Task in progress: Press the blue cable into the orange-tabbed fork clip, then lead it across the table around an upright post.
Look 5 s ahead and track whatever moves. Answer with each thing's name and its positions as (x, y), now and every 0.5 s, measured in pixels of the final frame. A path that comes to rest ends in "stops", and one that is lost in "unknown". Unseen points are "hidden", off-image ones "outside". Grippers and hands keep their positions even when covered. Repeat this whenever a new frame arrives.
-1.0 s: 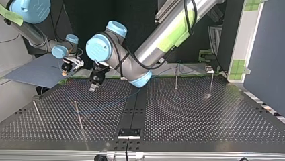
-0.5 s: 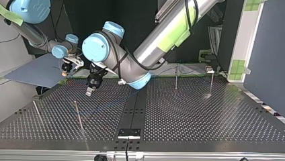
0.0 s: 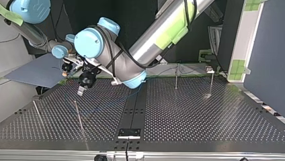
robot's left gripper: (83, 91) (85, 89) (86, 89) (87, 90) (89, 90) (93, 91) (96, 91) (97, 93) (99, 94) (102, 92) (107, 90)
robot's right gripper: (66, 73) (67, 73) (69, 74) (70, 75) (71, 75) stops

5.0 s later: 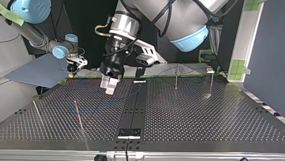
robot's left gripper: (107, 90) (115, 85) (123, 80) (129, 71) (133, 63) (139, 56) (149, 47) (153, 42) stops

